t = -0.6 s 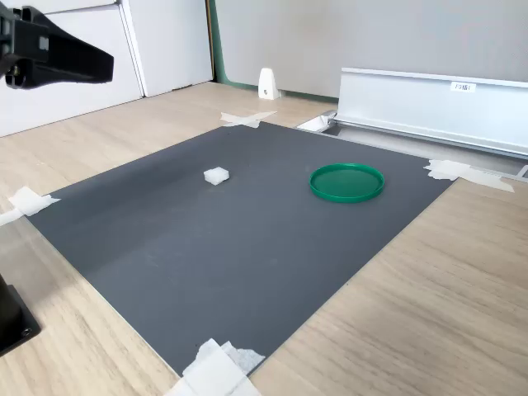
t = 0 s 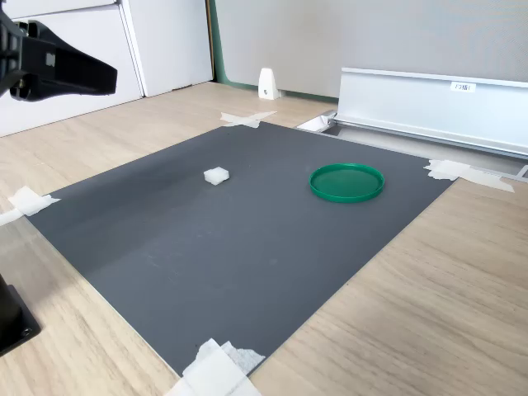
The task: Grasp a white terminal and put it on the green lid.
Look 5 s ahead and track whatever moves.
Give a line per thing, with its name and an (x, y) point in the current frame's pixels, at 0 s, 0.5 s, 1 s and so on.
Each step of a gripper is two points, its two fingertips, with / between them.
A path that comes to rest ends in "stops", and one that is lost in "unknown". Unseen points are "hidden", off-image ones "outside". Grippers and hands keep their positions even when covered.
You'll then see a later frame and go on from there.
gripper: (109, 78)/(109, 78) (123, 94)/(123, 94) (149, 67)/(149, 67) (176, 65)/(200, 68) (188, 26)/(234, 40) (176, 73)/(222, 79) (193, 95)/(231, 106) (192, 126)/(229, 139) (196, 139)/(230, 154) (203, 155)/(233, 171) (201, 166)/(231, 183)

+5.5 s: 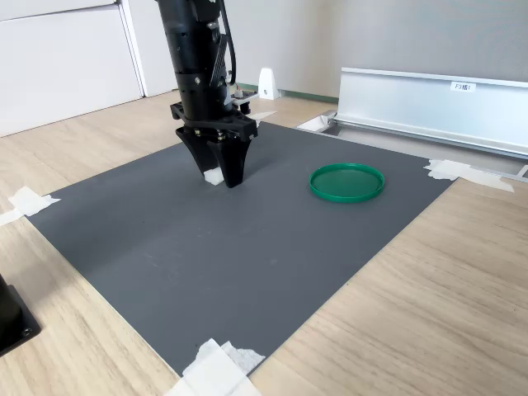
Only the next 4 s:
white terminal block: (216, 176) (224, 156) (275, 161) (337, 171) (349, 176) (350, 179) stops
gripper: (209, 170)/(233, 182) (214, 163)/(230, 170) (291, 121)/(318, 120) (333, 172)/(363, 170) (335, 178)/(363, 177) (331, 174)/(371, 172) (330, 101)/(381, 91) outside outside

